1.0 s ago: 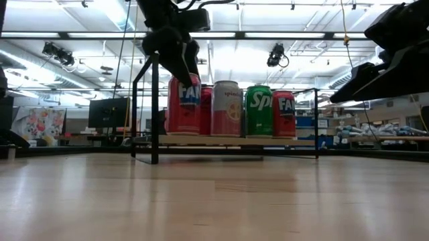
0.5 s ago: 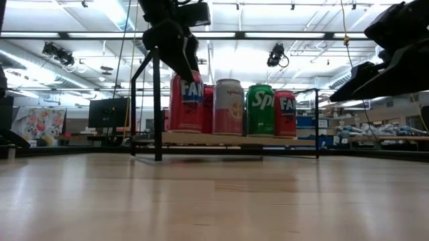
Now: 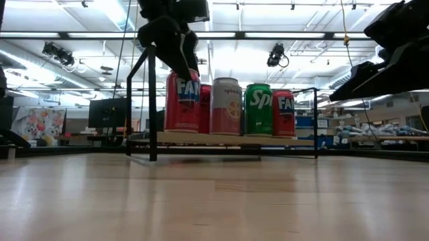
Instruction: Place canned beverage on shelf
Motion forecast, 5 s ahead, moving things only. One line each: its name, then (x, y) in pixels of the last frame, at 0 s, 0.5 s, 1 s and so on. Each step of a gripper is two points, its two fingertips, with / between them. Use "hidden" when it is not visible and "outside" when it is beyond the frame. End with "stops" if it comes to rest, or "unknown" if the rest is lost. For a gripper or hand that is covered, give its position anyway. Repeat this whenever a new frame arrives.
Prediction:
robot's left gripper: (199, 75)/(191, 78) (195, 74)/(188, 75) (191, 69)/(185, 69) (194, 43)/(196, 32) (190, 34)/(189, 20) (172, 29)/(167, 16) (143, 42)/(135, 31) (130, 46)/(118, 34) (117, 57)/(98, 43) stops
robot's right gripper: (350, 95)/(329, 98) (350, 94)/(329, 98) (350, 94)/(329, 97) (350, 59)/(326, 74) (345, 33)/(323, 57) (334, 38)/(323, 59) (331, 37)/(328, 55) (324, 54)/(324, 73) (323, 57)/(326, 76) stops

